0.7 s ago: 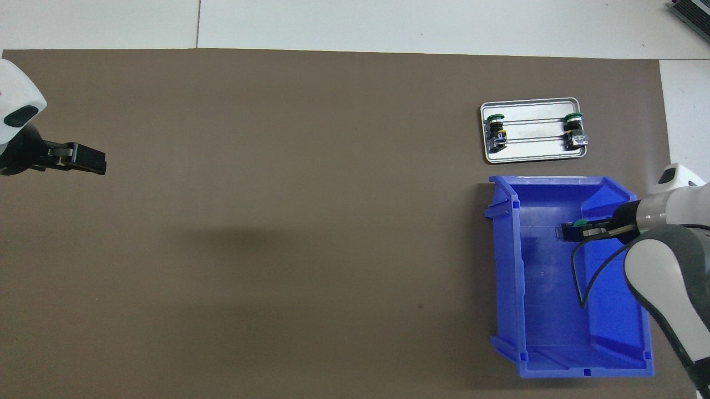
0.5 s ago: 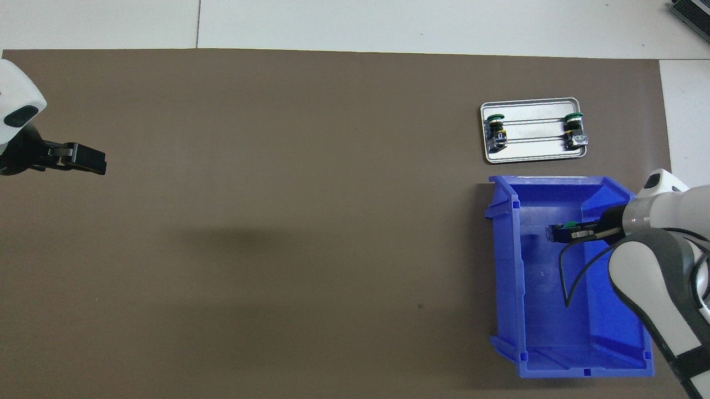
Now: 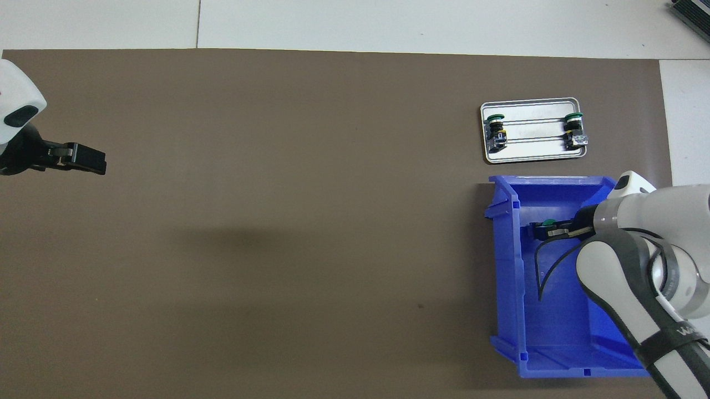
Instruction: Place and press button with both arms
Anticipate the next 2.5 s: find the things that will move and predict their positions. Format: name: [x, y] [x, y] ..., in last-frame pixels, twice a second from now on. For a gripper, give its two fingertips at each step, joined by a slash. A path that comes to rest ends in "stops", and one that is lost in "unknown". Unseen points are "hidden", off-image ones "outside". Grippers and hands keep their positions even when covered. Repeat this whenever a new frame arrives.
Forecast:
robot's right gripper: [552, 229]/[537, 232] [564, 227]/[531, 234] [587, 201]/[544, 199] [592, 193]/[544, 187] [673, 197]/[613, 186] [702, 202]/[637, 193]

